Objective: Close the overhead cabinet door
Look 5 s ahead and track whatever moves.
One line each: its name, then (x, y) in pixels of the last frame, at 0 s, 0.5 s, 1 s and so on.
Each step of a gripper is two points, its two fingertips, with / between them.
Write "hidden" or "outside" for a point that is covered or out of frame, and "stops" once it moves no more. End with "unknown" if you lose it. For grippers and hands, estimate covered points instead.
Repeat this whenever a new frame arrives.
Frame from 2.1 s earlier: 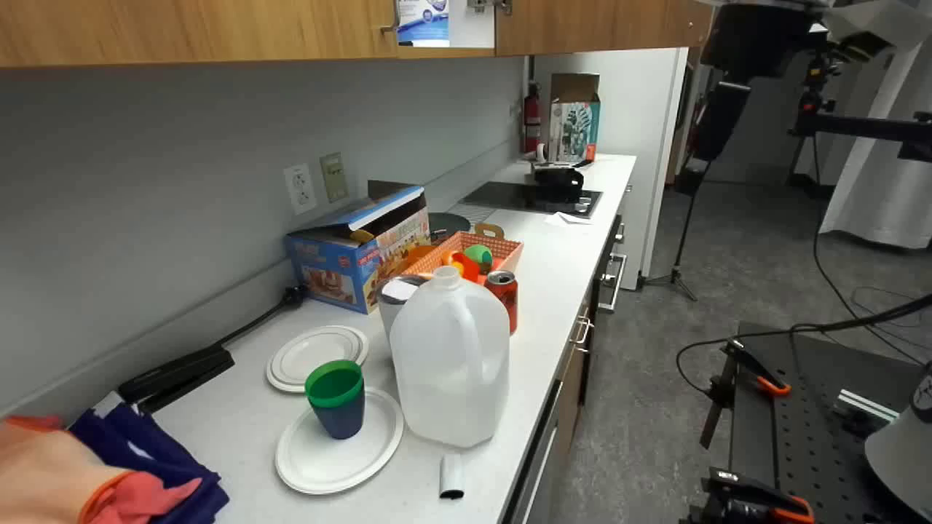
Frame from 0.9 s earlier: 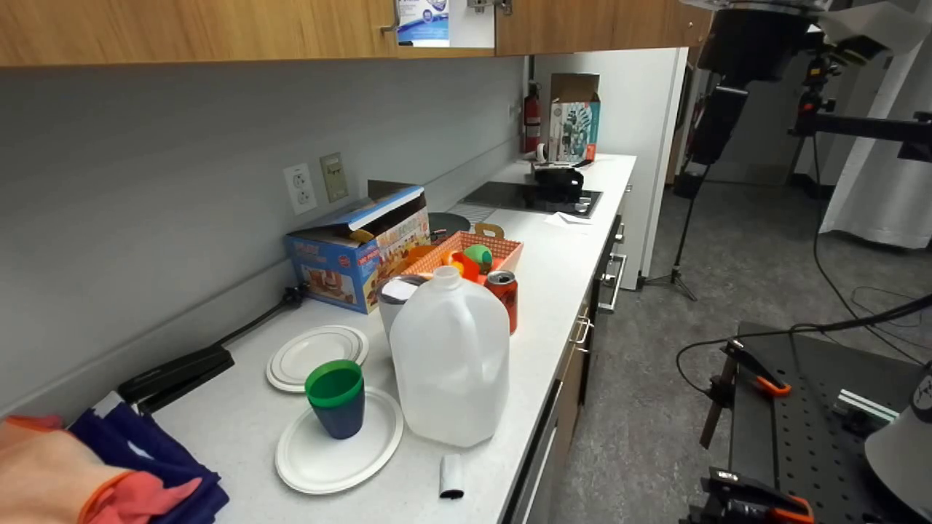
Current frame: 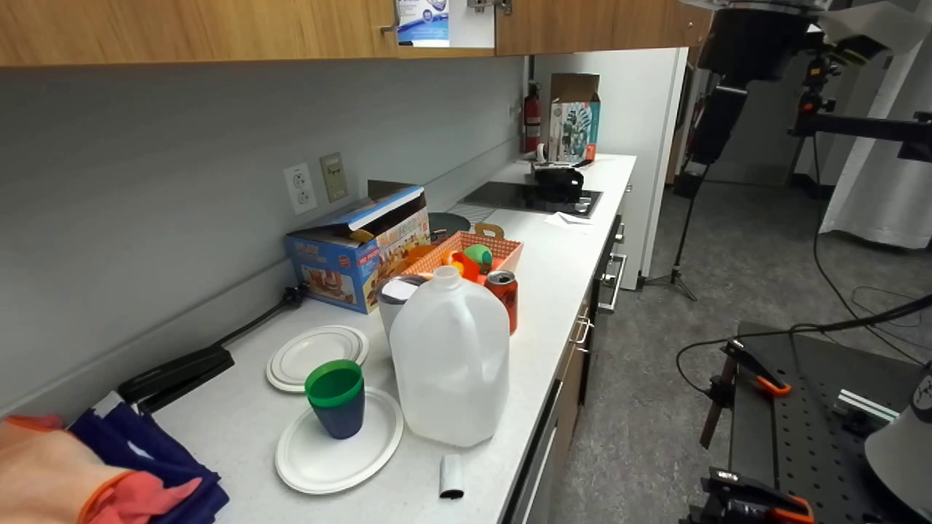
black robot gripper: (680, 195)/(690, 194) (677, 158)/(698, 146) (695, 124)/(730, 112) (696, 118)/(732, 105) (697, 88)/(725, 76) (698, 52)/(715, 42) (699, 16)/(705, 7) (697, 10)/(703, 3) (696, 4)/(702, 0) outside outside

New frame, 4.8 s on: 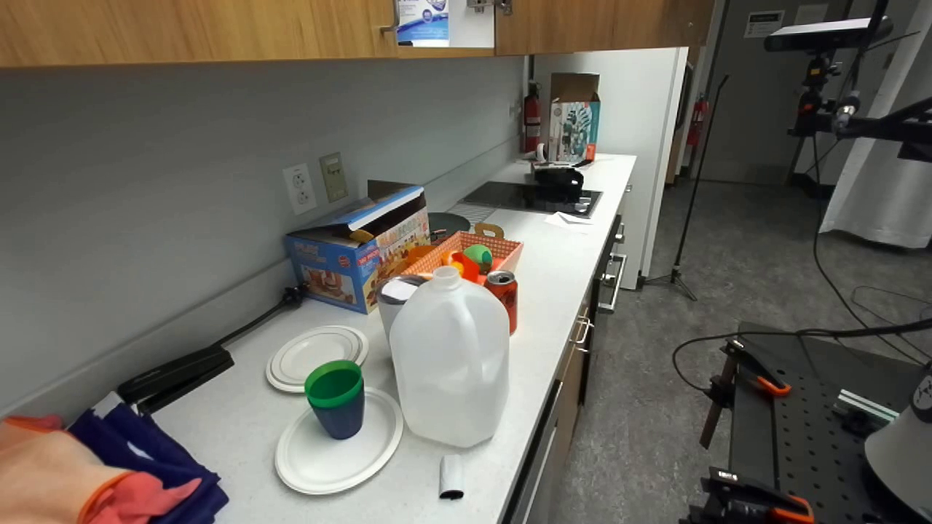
wooden cabinet door: (601, 25) (601, 25) (601, 25) (601, 25) (601, 25) (600, 25) (598, 25) (594, 25) (582, 25) (567, 25) (552, 25)

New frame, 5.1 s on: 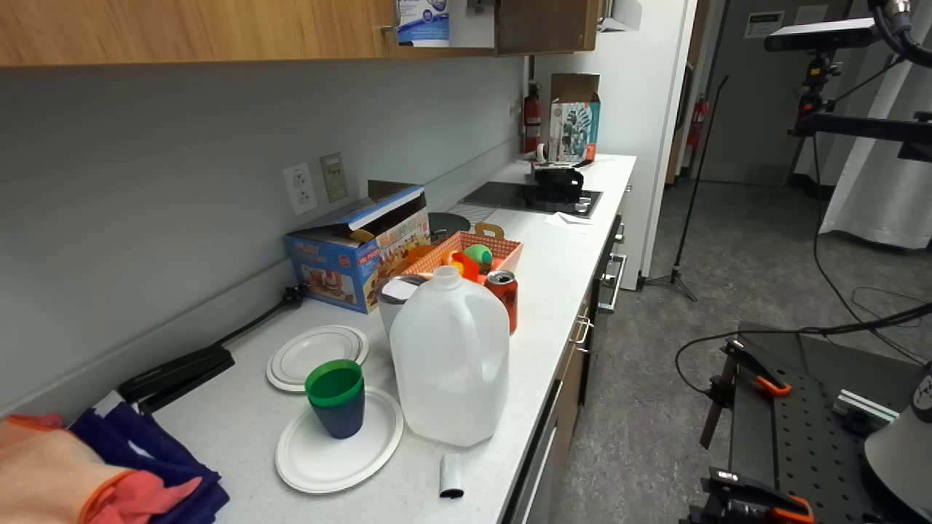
wooden cabinet door: (548, 25) (530, 26) (518, 26) (503, 26) (487, 26) (468, 27) (453, 28) stops

